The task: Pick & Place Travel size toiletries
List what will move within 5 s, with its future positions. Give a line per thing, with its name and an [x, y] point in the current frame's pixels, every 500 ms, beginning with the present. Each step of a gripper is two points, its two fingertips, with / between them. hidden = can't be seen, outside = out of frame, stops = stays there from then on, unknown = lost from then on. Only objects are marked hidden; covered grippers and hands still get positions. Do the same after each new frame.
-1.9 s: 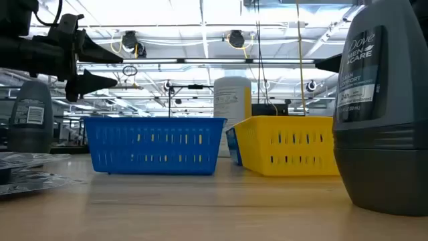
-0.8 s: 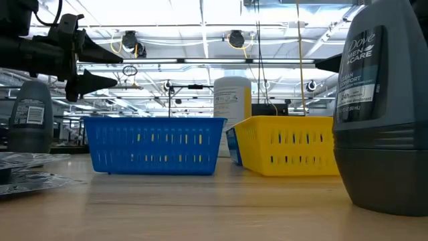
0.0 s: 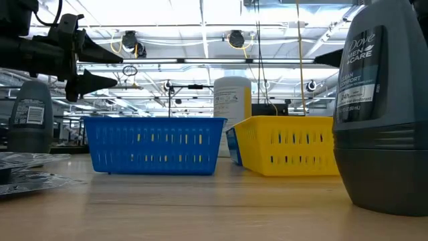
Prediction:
robot's right gripper: [315, 60]/[316, 60] [317, 39]/[318, 44] [316, 45]/[315, 52] [347, 84]/[350, 89] [373, 118]/[376, 119] [374, 135]/[379, 133] [378, 150]/[383, 148] [385, 159]/[390, 158] [390, 159]/[390, 159] [388, 146]/[388, 146] [351, 114]/[351, 114]

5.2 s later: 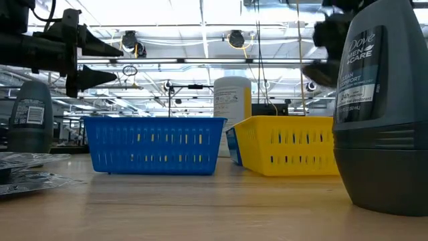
black folding hairbrush in plastic wrapper: [324, 74] [279, 52] [231, 62] [199, 72] [177, 87] [172, 109] [167, 131] [164, 145] stops
robot's left gripper: [119, 75]/[123, 53] [119, 76]/[123, 53] [119, 79]/[124, 58] [123, 81]/[126, 59] [126, 68]/[124, 43] [126, 68]/[124, 43] [126, 68]/[124, 43] [126, 65]/[122, 39] [120, 43]/[107, 9] [83, 18]/outside outside
robot's right gripper: [317, 83]/[317, 83] [267, 64]/[267, 64] [228, 60]/[228, 60] [188, 69]/[188, 69] [188, 73]/[188, 73] [186, 71]/[186, 72] [170, 79]/[175, 83] [166, 61]/[173, 67] [169, 64]/[175, 69] [171, 62]/[176, 68] [186, 34]/[187, 42]

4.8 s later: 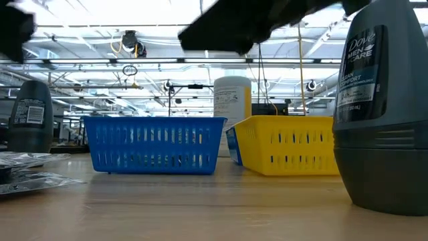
robot's left gripper: [13, 67]/outside outside [14, 118]/[12, 83] [25, 118]/[19, 82] outside outside outside [24, 102]/[24, 102] [18, 113]/[2, 99] [58, 141]/[30, 118] [57, 180]/[25, 177]
robot's right gripper: [180, 44]/[183, 52] [188, 33]/[189, 42] [188, 34]/[189, 42] [188, 34]/[189, 42] [190, 39]/[191, 46] stops

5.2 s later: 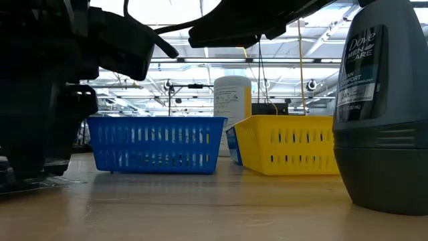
black folding hairbrush in plastic wrapper: [13, 170] [4, 171] [1, 127] [58, 89] [122, 69] [147, 74] [155, 88] [152, 96] [155, 120] [157, 143] [157, 143]
dark toiletry in clear plastic packet: [23, 184] [11, 185] stops
robot's left gripper: [55, 180]/[28, 177] [12, 183]/[10, 183] [25, 139]/[25, 139] [101, 21]/[101, 21] [163, 42]/[163, 42] [180, 52]/[180, 52] [183, 64]/[183, 64] [182, 68]/[184, 66] [168, 67]/[172, 64] [104, 54]/[107, 52] [64, 61]/[68, 59]
robot's right gripper: [191, 42]/[191, 49] [191, 42]/[191, 49] [190, 42]/[191, 49] [188, 44]/[189, 50] [189, 44]/[190, 50] [207, 37]/[207, 43] [217, 38]/[216, 45] [217, 38]/[216, 45] [218, 40]/[217, 46] [221, 49]/[220, 54] [219, 44]/[218, 50]

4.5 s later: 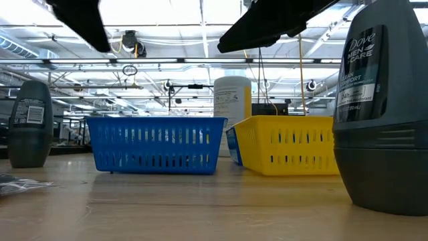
grey roll-on deodorant: [31, 125] [31, 125] [31, 125] [31, 125] [31, 125] [31, 125] [33, 125] [39, 114] [100, 33] [152, 5] [187, 5]
robot's left gripper: [104, 54]/[107, 52] [64, 61]/[68, 59] [48, 77]/[52, 78] [41, 91]/[45, 92] [37, 110]/[41, 113] [44, 118]/[46, 121] [47, 119]/[47, 120] [54, 107]/[55, 107] [114, 0]/outside outside outside
robot's right gripper: [221, 49]/[220, 54] [219, 44]/[218, 50] [217, 41]/[216, 47] [217, 41]/[216, 47] [216, 40]/[216, 47] [216, 40]/[215, 46] [216, 40]/[215, 46] [216, 40]/[215, 46] [199, 27]/[202, 35] outside/[189, 16] [183, 8]/[190, 26]

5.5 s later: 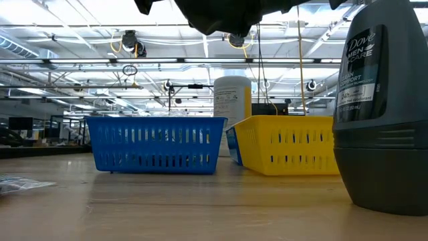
grey roll-on deodorant: [193, 7] [197, 10] [233, 51] [259, 92] [269, 111] [270, 121] [278, 156] stops
robot's left gripper: outside [192, 2]/outside [190, 9]/outside [188, 11]/outside [188, 12]/outside [188, 12]/outside [188, 12]/outside [187, 14]/outside stops
robot's right gripper: [185, 16]/[190, 27] [188, 25]/[193, 35] [238, 72]/[241, 74] [277, 116]/[278, 115] [279, 127]/[280, 127] [278, 132]/[280, 132] [275, 128]/[276, 128] [267, 86]/[271, 88] [288, 99]/[292, 98] [334, 107]/[337, 108] [369, 140]/[371, 138]

